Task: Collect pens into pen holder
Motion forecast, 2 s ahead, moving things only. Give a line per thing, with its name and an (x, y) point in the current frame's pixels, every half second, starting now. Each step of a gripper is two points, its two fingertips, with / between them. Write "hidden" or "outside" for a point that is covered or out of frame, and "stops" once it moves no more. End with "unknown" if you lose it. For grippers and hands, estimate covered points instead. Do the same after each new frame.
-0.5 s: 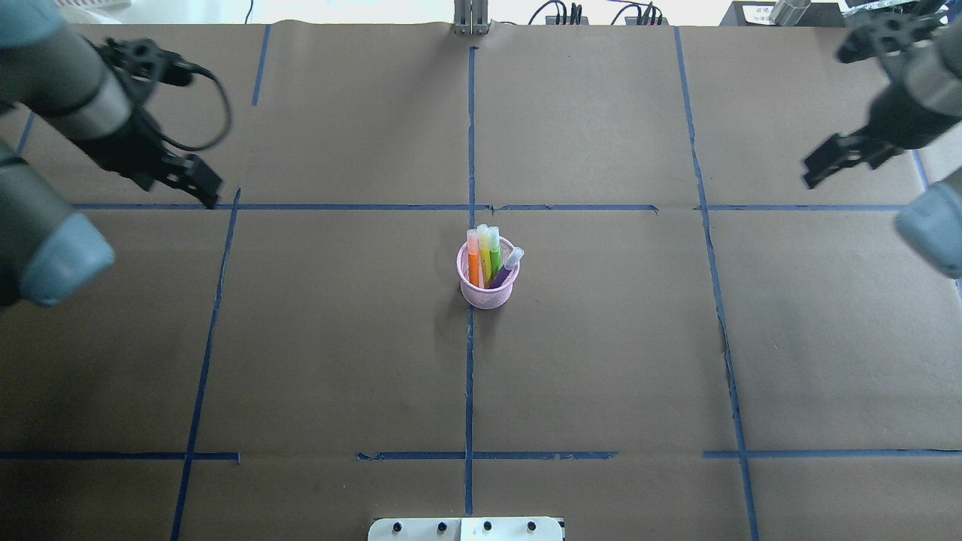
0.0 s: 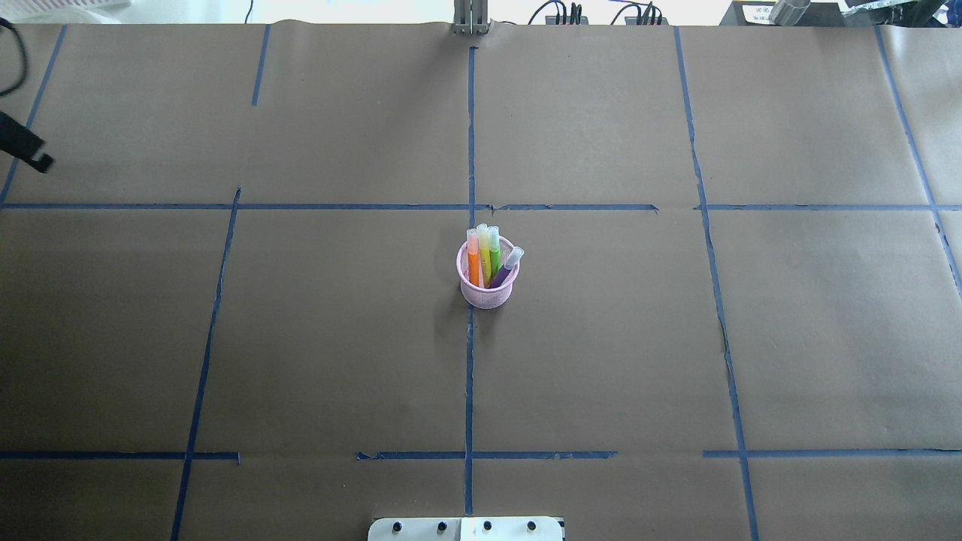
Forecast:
robot's left gripper: outside/(49, 167) outside outside outside outside

